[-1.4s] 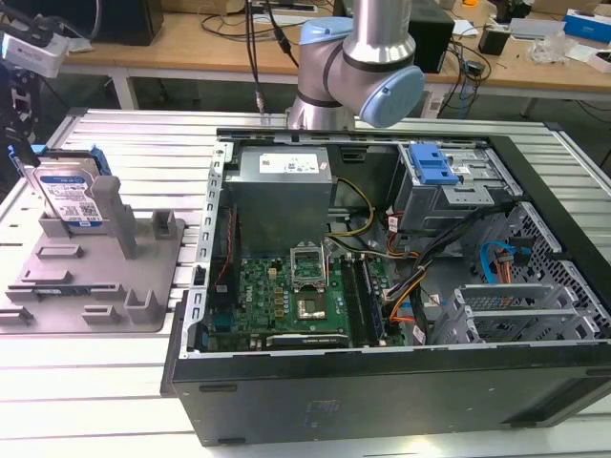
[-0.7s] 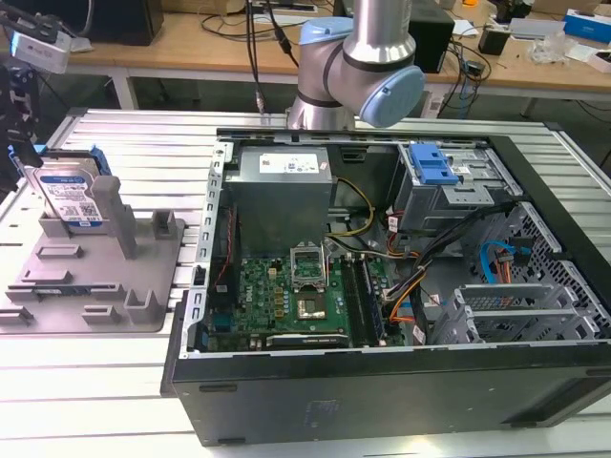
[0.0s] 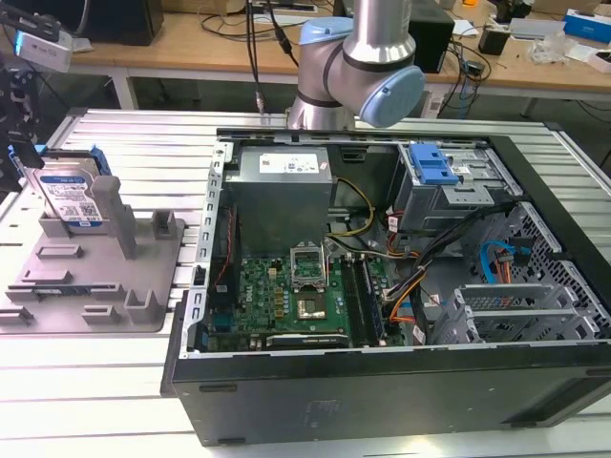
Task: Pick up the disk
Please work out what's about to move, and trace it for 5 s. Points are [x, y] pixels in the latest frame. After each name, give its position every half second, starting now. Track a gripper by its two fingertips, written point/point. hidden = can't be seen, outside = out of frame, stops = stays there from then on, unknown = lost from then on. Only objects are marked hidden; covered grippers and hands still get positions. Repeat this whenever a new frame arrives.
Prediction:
black two-finger gripper: [39, 167]/[17, 170] [41, 163]/[18, 171] [45, 156]/[22, 170] [52, 146]/[32, 166] [57, 137]/[38, 157] [46, 122]/[26, 143] [40, 118]/[19, 141] [39, 120]/[20, 143] [39, 124]/[22, 150] [40, 129]/[25, 156] [43, 136]/[28, 161]

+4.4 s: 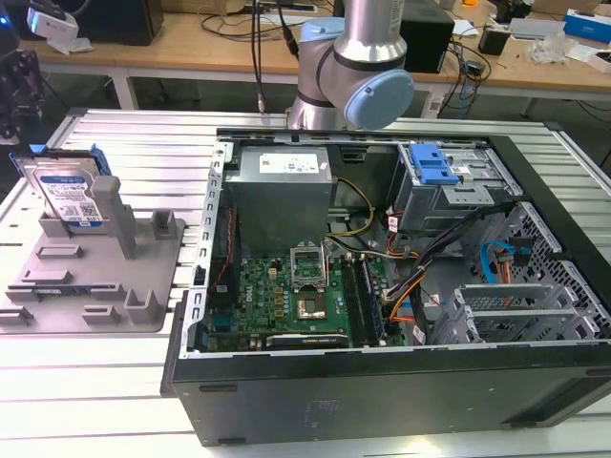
black two-finger gripper: [39, 128]/[24, 155] [42, 135]/[28, 160] [46, 142]/[31, 166] [48, 147]/[34, 170] [48, 151]/[34, 174] [49, 154]/[37, 177] [50, 156]/[38, 179] [50, 159]/[39, 181] [50, 161]/[40, 181] stops

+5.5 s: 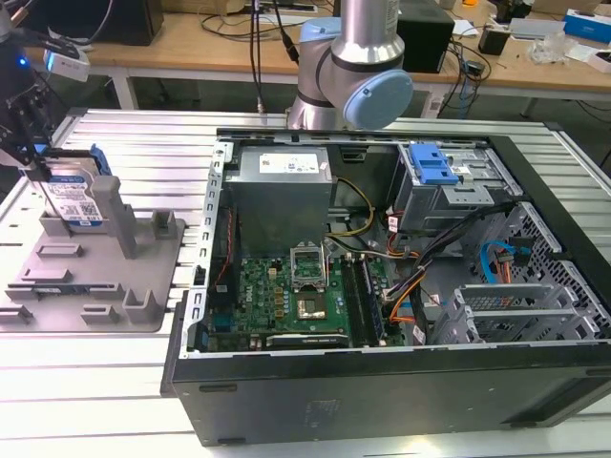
hard disk in blue caddy: [73, 194] [72, 191] [71, 188] [68, 181] [58, 162] [50, 144] [43, 131] [32, 109] [23, 88] [19, 79] [17, 74]
black two-finger gripper: [49, 166]/[43, 181] [47, 163]/[41, 178] [45, 159]/[40, 174] [42, 152]/[36, 167] [30, 129]/[24, 144] [20, 109]/[13, 124] [12, 93]/[5, 108] [1, 72]/[0, 87] outside outside outside

